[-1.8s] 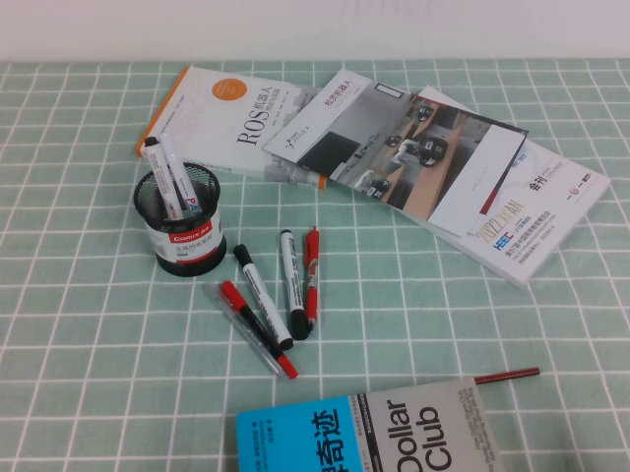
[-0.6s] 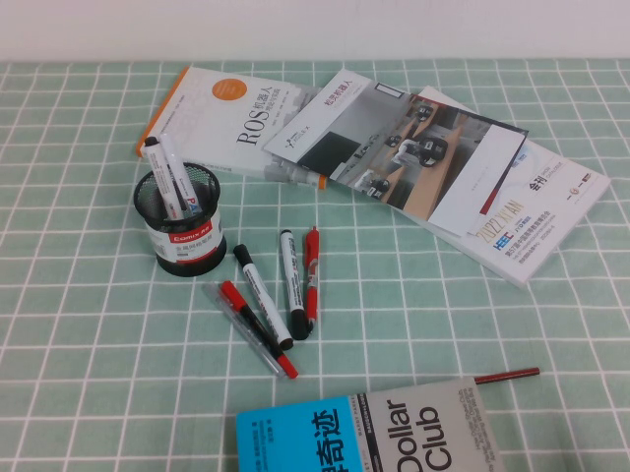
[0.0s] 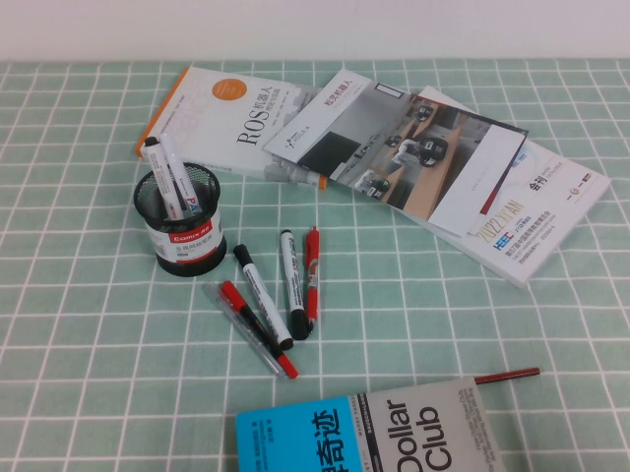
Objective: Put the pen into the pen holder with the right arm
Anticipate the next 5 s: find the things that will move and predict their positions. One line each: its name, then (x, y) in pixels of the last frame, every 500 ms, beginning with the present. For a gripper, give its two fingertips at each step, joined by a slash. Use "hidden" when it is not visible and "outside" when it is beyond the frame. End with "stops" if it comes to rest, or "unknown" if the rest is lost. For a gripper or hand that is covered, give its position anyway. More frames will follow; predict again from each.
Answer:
red retractable pen: (312, 278) (312, 278) (312, 278) (312, 278) (313, 279) (314, 279) (315, 279) (330, 258) (289, 183) (231, 163) (173, 144)
black robot gripper: outside outside (606, 320)/(605, 294) (438, 294)/(431, 265) (371, 287)/(370, 264) (340, 286)/(347, 271) (309, 285)/(325, 278) (323, 260)/(336, 254) (289, 199)/(296, 190) (230, 184)/(240, 176) (172, 169)/(185, 161)

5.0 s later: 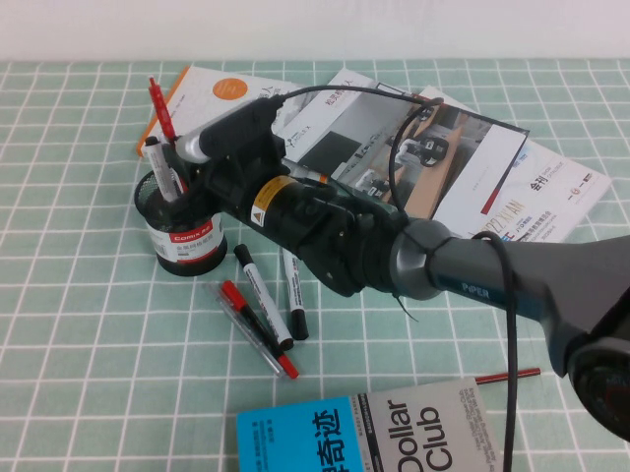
red retractable pen: (173, 144) (181, 151) (192, 178) (194, 185) stops
black robot gripper: (172, 169)/(185, 161) (179, 172)/(192, 165) (176, 190)/(198, 175) (188, 179)/(210, 159) (364, 248)/(353, 182) (556, 343)/(540, 291) outside outside outside outside outside

